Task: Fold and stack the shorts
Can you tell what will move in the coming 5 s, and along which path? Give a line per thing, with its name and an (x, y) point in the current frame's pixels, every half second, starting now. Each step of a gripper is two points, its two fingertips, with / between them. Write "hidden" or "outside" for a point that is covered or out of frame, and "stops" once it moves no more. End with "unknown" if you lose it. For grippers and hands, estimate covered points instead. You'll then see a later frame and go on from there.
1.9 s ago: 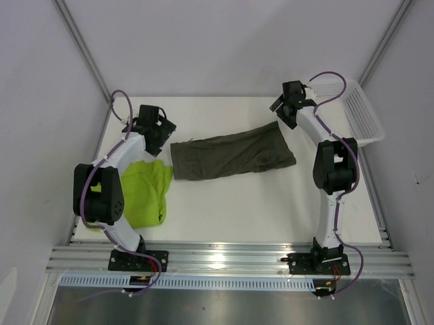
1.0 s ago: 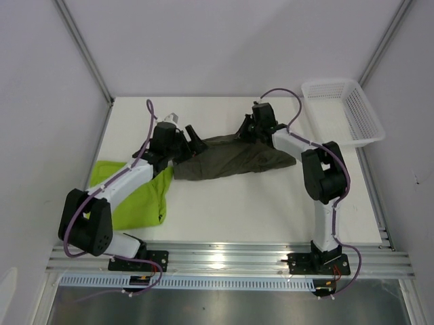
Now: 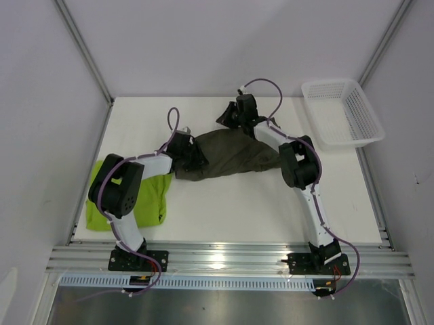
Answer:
olive green shorts: (235, 151) (235, 151) (234, 150) (233, 151) (233, 152) (233, 152) (236, 153) (252, 159) stops
robot's left gripper: (200, 166)/(208, 163) (197, 159)/(212, 153) (180, 145)/(194, 136) (178, 147)/(192, 138) (178, 134)/(196, 124) (184, 146)/(203, 138) (180, 156)/(200, 149) (180, 167)/(200, 160) (182, 183)/(201, 175) (190, 185)/(205, 175) (196, 175)/(209, 164)
robot's right gripper: (218, 122)/(218, 122) (244, 133)/(245, 133) (269, 157)/(269, 158) (274, 157)/(283, 163) (284, 162)/(298, 175) (283, 156)/(294, 170) (289, 164)/(289, 164) (306, 170)/(315, 182) (286, 161)/(292, 166) (237, 150)/(237, 150) (223, 155)/(223, 155)

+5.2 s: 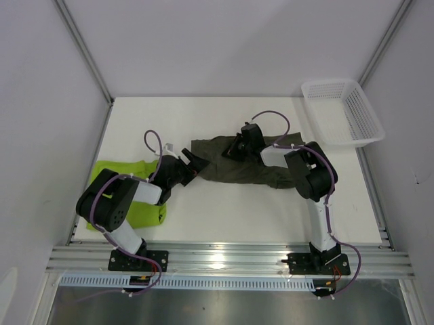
olive green shorts: (255, 160) (255, 161) (256, 162) (249, 167) (239, 169) (230, 169) (225, 176) (224, 180) (227, 181) (228, 181) (234, 181)
robot's left gripper: (197, 173)/(208, 162) (194, 170)/(205, 158) (198, 167)/(205, 162) (195, 169)/(197, 168) (182, 168)/(184, 168) (182, 163)/(184, 163) (198, 159)/(200, 159) (199, 163)/(201, 163) (213, 167)/(215, 168) (212, 166)/(214, 167) (221, 164)/(223, 166)
robot's right gripper: (223, 155)/(223, 155) (223, 155)/(223, 155) (223, 157)/(223, 157) (222, 160)/(222, 160) (242, 162)/(243, 163) (227, 174)/(227, 174) (207, 183)/(207, 183) (204, 183)/(204, 183) (202, 182)/(203, 182) (218, 162)/(223, 164) (260, 170)/(260, 170)

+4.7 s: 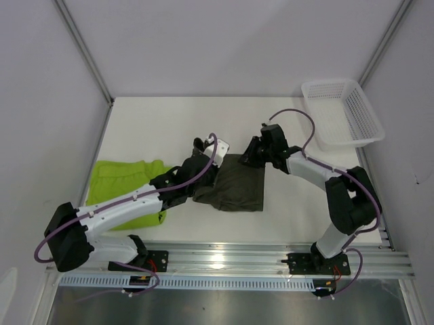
olive green shorts: (228, 181) (238, 180) (238, 178) (244, 178) (242, 181) (243, 181) (244, 182) (243, 183) (243, 183) (242, 182) (240, 179)
robot's left gripper: (215, 165)/(216, 166) (226, 167)/(228, 168) (242, 181)/(243, 182) (261, 175)/(270, 190) (232, 161)/(251, 179) (217, 148)/(238, 156) (212, 163)/(230, 167) (219, 165)/(237, 170) (233, 166)/(246, 171) (223, 166)/(237, 168) (217, 159)/(232, 162)
robot's right gripper: (239, 161)/(242, 162) (261, 176)/(261, 176) (257, 172)/(257, 172) (257, 172)/(257, 172) (257, 172)/(257, 172) (259, 168)/(264, 171) (262, 171)/(270, 180) (266, 176)/(273, 186) (258, 180)/(272, 189) (255, 186)/(271, 192) (259, 182)/(259, 182)

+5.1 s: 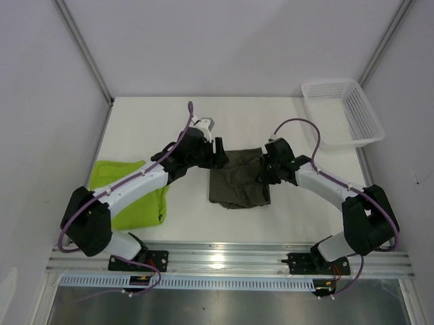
olive green shorts: (239, 179) (234, 177) (229, 180) (232, 179) (238, 175) (241, 173) (245, 169) (245, 167) (244, 167) (242, 166) (238, 165)
robot's left gripper: (212, 158)/(228, 159) (177, 141)/(194, 137) (177, 150)/(193, 146) (183, 152)/(199, 149) (198, 155)/(214, 154) (201, 149)/(217, 149) (206, 152)/(223, 153) (213, 149)/(229, 151) (223, 139)/(238, 143) (238, 156)/(247, 158) (230, 157)/(242, 158)
robot's right gripper: (258, 180)/(259, 180) (228, 165)/(229, 165) (226, 169)/(226, 169) (235, 170)/(235, 170) (239, 167)/(240, 168) (244, 162)/(244, 162) (255, 166)/(256, 166) (256, 153)/(274, 155) (260, 168)/(260, 168) (251, 175)/(251, 175) (256, 168)/(256, 168)

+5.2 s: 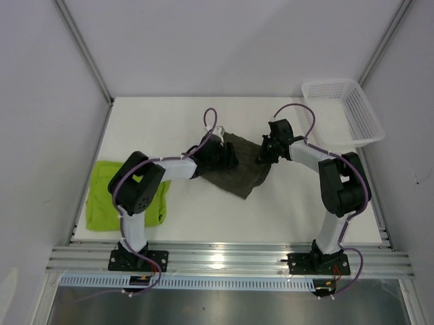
olive green shorts: (237, 165) (233, 173) (231, 174) (230, 173) (229, 173) (229, 172) (226, 170) (222, 170) (214, 176) (196, 177) (159, 170)
robot's left gripper: (225, 164)/(238, 164) (217, 164)/(238, 162) (218, 158)/(235, 160) (218, 161)/(228, 163) (217, 153)/(235, 155) (196, 158)/(215, 159) (199, 163)/(218, 164) (207, 162)/(213, 162) (202, 173)/(203, 173) (189, 167)/(191, 167) (145, 158)/(146, 157)
robot's right gripper: (257, 161)/(257, 161) (250, 159)/(265, 163) (250, 182)/(264, 189) (250, 188)/(250, 188) (243, 184)/(255, 188) (246, 180)/(259, 186) (243, 175)/(253, 180) (242, 176)/(244, 177) (235, 180)/(236, 180) (215, 176)/(216, 176) (172, 166)/(173, 166)

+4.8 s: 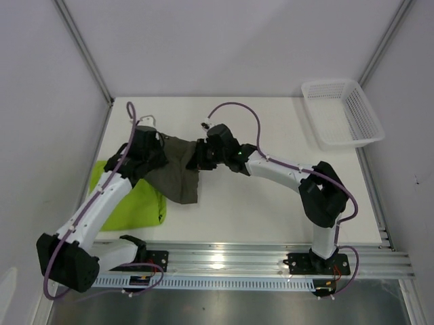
olive green shorts: (170, 167) (136, 177) (129, 189) (127, 194) (131, 193) (137, 192) (136, 192) (134, 190) stops
robot's left gripper: (163, 157)/(164, 157) (118, 168)/(119, 168) (112, 182)/(113, 181) (93, 198)/(112, 181) (90, 188)/(110, 171) (114, 174)/(134, 159) (109, 158)/(129, 144) (108, 160)/(129, 147) (112, 152)/(134, 140) (179, 161)/(201, 158) (170, 182)/(190, 180)
robot's right gripper: (188, 167)/(189, 167) (149, 177)/(150, 177) (141, 187)/(142, 187) (140, 188)/(143, 188) (152, 188)/(169, 189) (160, 174)/(173, 175) (143, 174)/(144, 174) (138, 192)/(140, 192) (139, 159)/(152, 158) (230, 156)/(249, 155) (269, 178)/(291, 180)

